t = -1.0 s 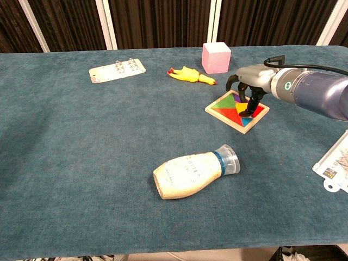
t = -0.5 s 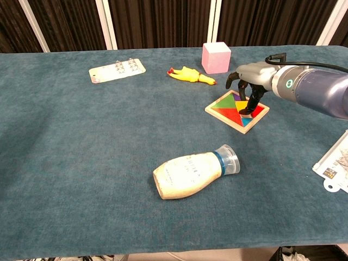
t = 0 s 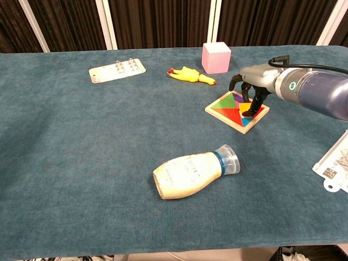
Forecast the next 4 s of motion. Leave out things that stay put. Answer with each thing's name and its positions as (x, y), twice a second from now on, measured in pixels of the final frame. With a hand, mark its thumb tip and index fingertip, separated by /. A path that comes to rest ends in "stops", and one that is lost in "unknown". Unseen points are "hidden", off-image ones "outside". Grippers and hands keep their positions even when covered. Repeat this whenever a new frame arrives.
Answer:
five-fingered robot hand: (244, 114)/(246, 102) (244, 115)/(247, 103) (240, 116)/(243, 104) (241, 115)/(243, 104) (241, 116)/(243, 104) (240, 117)/(242, 105) (243, 116)/(243, 104) (246, 111)/(247, 99) (260, 89)/(256, 69)

